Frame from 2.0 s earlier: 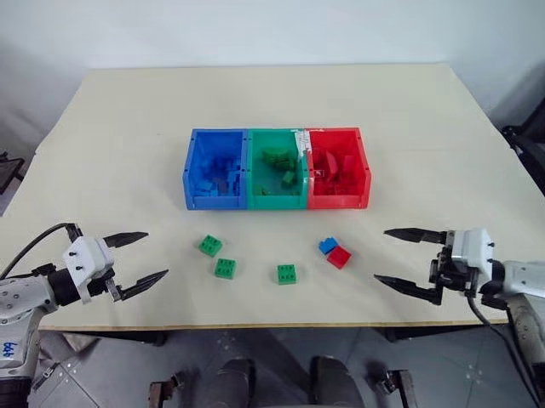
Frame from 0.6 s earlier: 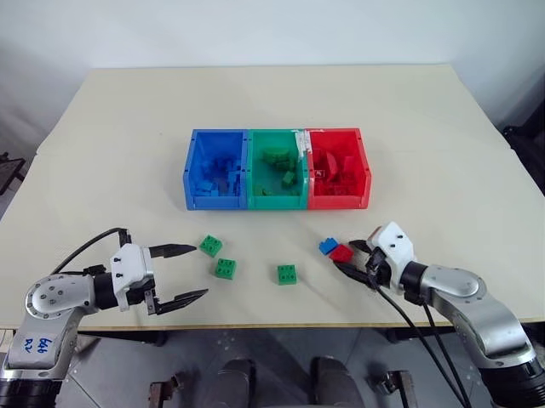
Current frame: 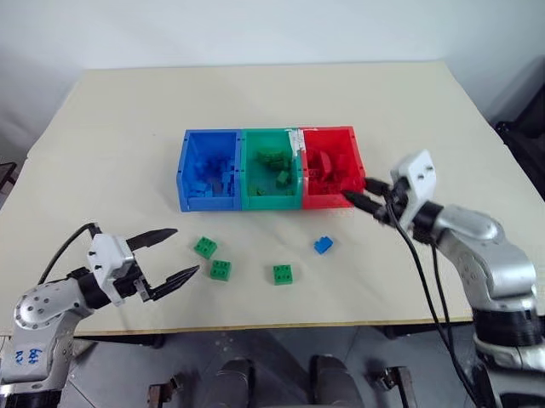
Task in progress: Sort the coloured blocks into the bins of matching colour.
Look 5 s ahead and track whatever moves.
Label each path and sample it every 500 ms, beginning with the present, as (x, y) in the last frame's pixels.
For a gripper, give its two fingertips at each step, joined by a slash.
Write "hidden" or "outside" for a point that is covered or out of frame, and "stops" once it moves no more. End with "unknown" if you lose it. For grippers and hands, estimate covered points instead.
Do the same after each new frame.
red block: (351, 184) (330, 181) (330, 181) (319, 180) (324, 181) (316, 180) hidden (313, 179) (316, 180) (323, 180) (327, 180)
blue block: (323, 245) (328, 246) (327, 246) (319, 244) (318, 243) (271, 216) (203, 168) (201, 173) (204, 173) (211, 172) (215, 172)
left gripper: (178, 230)/(200, 266) (176, 238)/(198, 274) (227, 245)/(237, 288) (213, 248)/(223, 289) (177, 253)/(195, 290) (155, 245)/(182, 275) (141, 245)/(172, 272) (155, 245)/(181, 275) (165, 247)/(182, 283) (255, 254)/(263, 294) (281, 262)/(289, 297)
right gripper: (358, 179)/(341, 192) (353, 158)/(326, 183) (417, 239)/(400, 276) (361, 234)/(359, 272) (312, 236)/(317, 261) (273, 209)/(270, 224) (230, 167)/(224, 188) (283, 184)/(276, 220) (350, 227)/(345, 270) (371, 241)/(363, 287) (370, 249)/(364, 296)

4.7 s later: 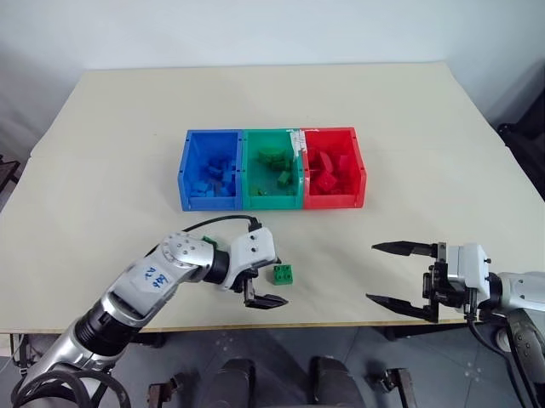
green block: (283, 275) (283, 272) (284, 270) (285, 259) (276, 164) (270, 177) (271, 186) (273, 186) (273, 186) (271, 186) (276, 185)
green block: hidden hidden hidden hidden (223, 269) (217, 271) (218, 271) (219, 271) (219, 272) (217, 273) (255, 201)
left gripper: (281, 262)/(289, 302) (281, 262)/(289, 293) (282, 262)/(289, 285) (282, 253)/(289, 269) (270, 161)/(284, 174) (230, 167)/(249, 193) (227, 201)/(240, 234) (235, 235)/(240, 272) (236, 258)/(236, 293) (227, 265)/(227, 288) (256, 192)/(268, 208)
right gripper: (371, 247)/(365, 294) (369, 250)/(363, 297) (368, 253)/(362, 301) (368, 250)/(359, 297) (392, 205)/(363, 241) (370, 197)/(345, 237) (360, 218)/(344, 262) (355, 243)/(349, 289) (353, 259)/(353, 306) (357, 259)/(355, 306) (379, 232)/(362, 270)

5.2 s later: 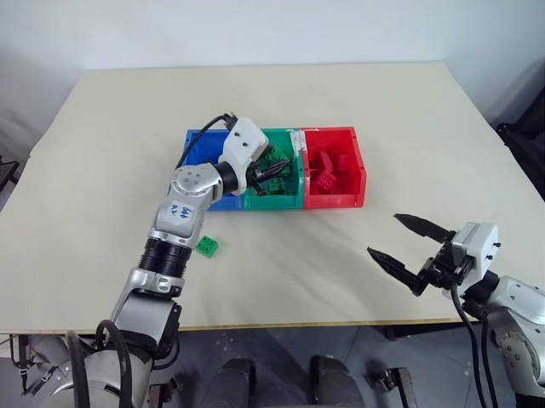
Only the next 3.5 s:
green block: (275, 156) (254, 175) (260, 178) (260, 178) (260, 178) (260, 178) (256, 178) (254, 178)
green block: (207, 247) (201, 249) (208, 246) (210, 244) (212, 243) (222, 232) (253, 201) (278, 177)
left gripper: (272, 148)/(290, 161) (244, 166)/(265, 197) (126, 226)/(151, 258) (157, 231)/(177, 255) (188, 235)/(204, 252) (212, 227)/(226, 242) (227, 196)/(243, 220) (217, 186)/(234, 218)
right gripper: (393, 215)/(367, 247) (368, 201)/(345, 241) (324, 224)/(320, 271) (333, 233)/(329, 278) (343, 241)/(337, 286) (350, 247)/(343, 291) (355, 244)/(344, 285) (359, 239)/(345, 280)

